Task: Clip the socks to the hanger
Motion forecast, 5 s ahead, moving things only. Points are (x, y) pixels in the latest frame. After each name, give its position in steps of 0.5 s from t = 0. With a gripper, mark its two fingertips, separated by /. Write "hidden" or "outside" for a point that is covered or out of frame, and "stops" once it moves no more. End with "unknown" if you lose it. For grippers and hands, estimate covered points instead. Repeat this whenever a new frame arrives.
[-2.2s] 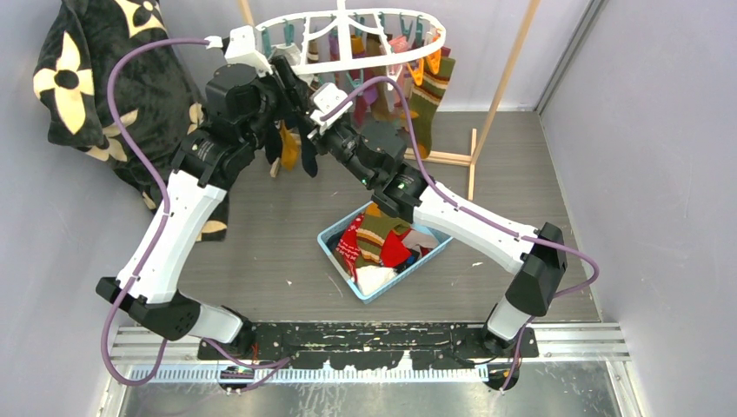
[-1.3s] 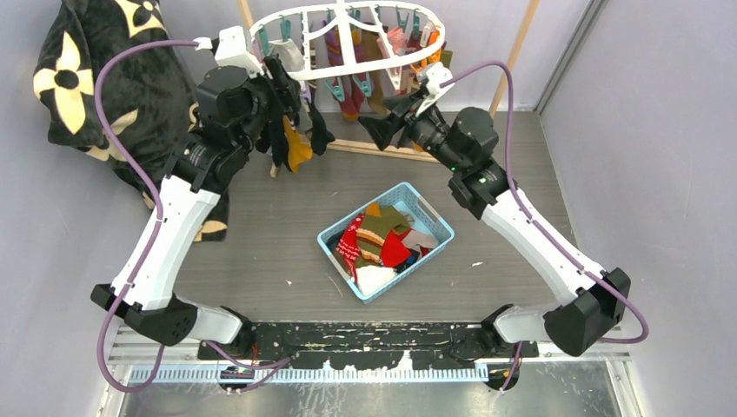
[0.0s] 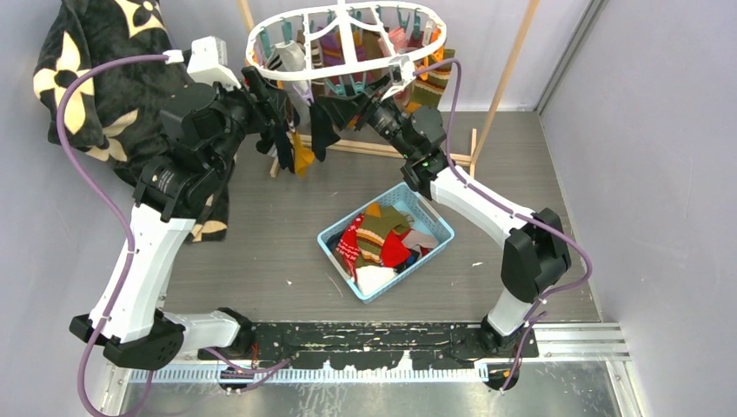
dark navy sock: (321, 128) (321, 127) (315, 127) (308, 129) (314, 129) (311, 129) (308, 129) (306, 129) (302, 130) stops
robot's left gripper: (256, 96)/(283, 91) (255, 96)/(282, 91) (262, 99)/(291, 95) (300, 95)/(331, 93) (308, 86)/(326, 83) (312, 86)/(332, 83) (312, 77)/(330, 74) (316, 77)/(323, 76) (312, 77)/(319, 76) stops
robot's right gripper: (320, 95)/(338, 85) (332, 96)/(336, 94) (324, 96)/(328, 94) (315, 100)/(319, 98) (313, 100)/(317, 98) (312, 101)/(316, 99) (310, 101)/(315, 99) (306, 106)/(315, 101) (339, 137)/(367, 128) (352, 232)/(376, 221) (370, 265)/(384, 246)

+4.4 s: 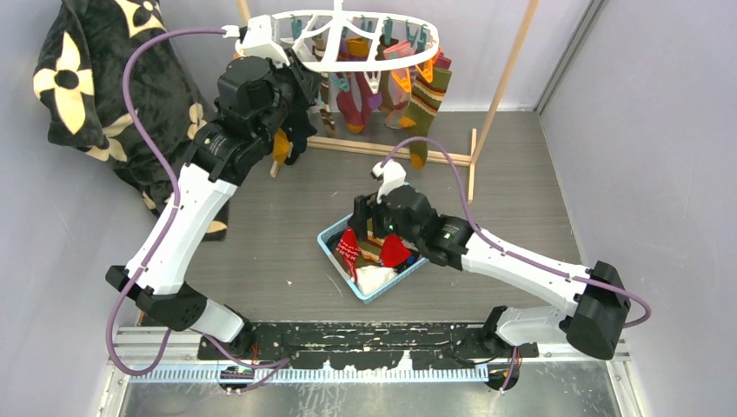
olive striped sock: (377, 233) (378, 231) (377, 226) (374, 216) (374, 209) stops
robot's right gripper: (350, 220)/(375, 210) (369, 269)/(384, 249) (370, 251)/(376, 242) (377, 218)/(377, 218) (378, 209)/(391, 203) (384, 206)/(405, 188) (376, 238)/(384, 214) (371, 238)/(372, 216) (363, 228)/(364, 224) (365, 207)/(365, 207) (369, 221)/(378, 199)

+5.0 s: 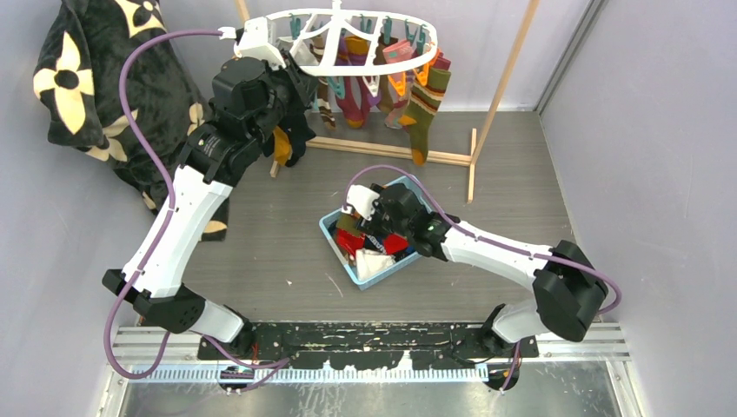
olive striped sock: (372, 211) (372, 208) (372, 206) (372, 206) (372, 206) (371, 201) (369, 190) (363, 177) (361, 203) (363, 224) (365, 234)
robot's right gripper: (369, 221)/(379, 200) (363, 240)/(363, 215) (365, 244)/(361, 221) (358, 238)/(355, 216) (353, 238)/(348, 219) (344, 221)/(344, 221) (355, 189)/(355, 189) (347, 147)/(347, 147) (354, 197)/(355, 197) (357, 200)/(357, 200) (361, 215)/(372, 220)

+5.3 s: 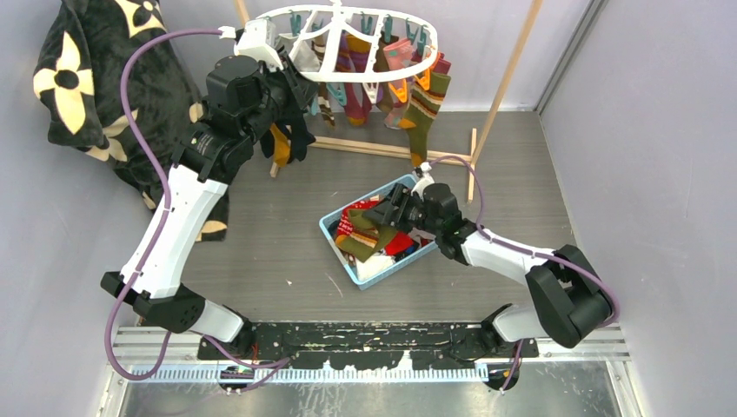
olive striped sock: (365, 234) (366, 232) (365, 232) (366, 221) (356, 185) (348, 170) (343, 166) (339, 163) (333, 159) (326, 161) (331, 155)
robot's left gripper: (310, 87)/(316, 86) (310, 87)/(316, 86) (310, 87)/(316, 86) (310, 87)/(316, 86) (310, 87)/(316, 87) (309, 87)/(316, 87) (308, 86)/(315, 85) (308, 86)/(315, 85) (308, 86)/(315, 85) (304, 86)/(317, 84) (287, 95)/(322, 91)
robot's right gripper: (364, 213)/(378, 219) (361, 208)/(373, 212) (362, 210)/(373, 211) (369, 200)/(370, 200) (345, 144)/(346, 143) (332, 139)/(334, 138) (323, 130)/(324, 129) (322, 128)/(323, 127) (319, 122)/(320, 122) (318, 119)/(319, 118) (307, 126)/(327, 115)

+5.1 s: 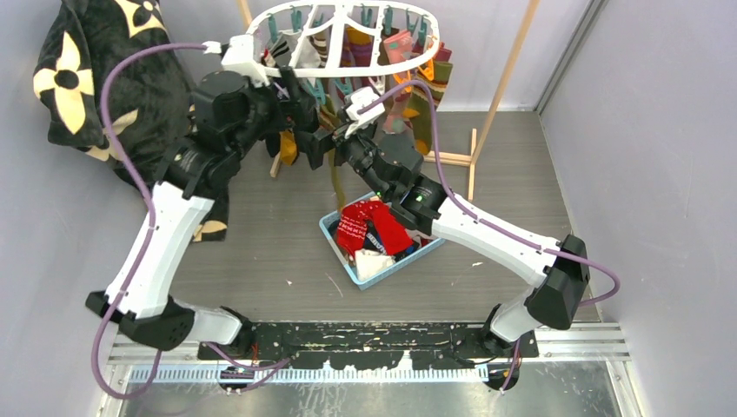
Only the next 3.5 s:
olive striped sock: (333, 153) (325, 134) (326, 146) (326, 138) (327, 138) (324, 130) (328, 140) (325, 129)
dark navy sock: (306, 134) (301, 120) stops
robot's left gripper: (274, 101)/(312, 97) (241, 171)/(276, 172) (249, 205)/(280, 209) (242, 207)/(274, 206) (243, 213)/(275, 211) (242, 206)/(274, 205) stops
robot's right gripper: (300, 132)/(336, 113) (416, 150)/(452, 154) (496, 184)/(527, 206) (518, 207)/(544, 231) (507, 207)/(533, 229) (483, 202)/(512, 215) (481, 196)/(510, 208) (481, 196)/(510, 208)

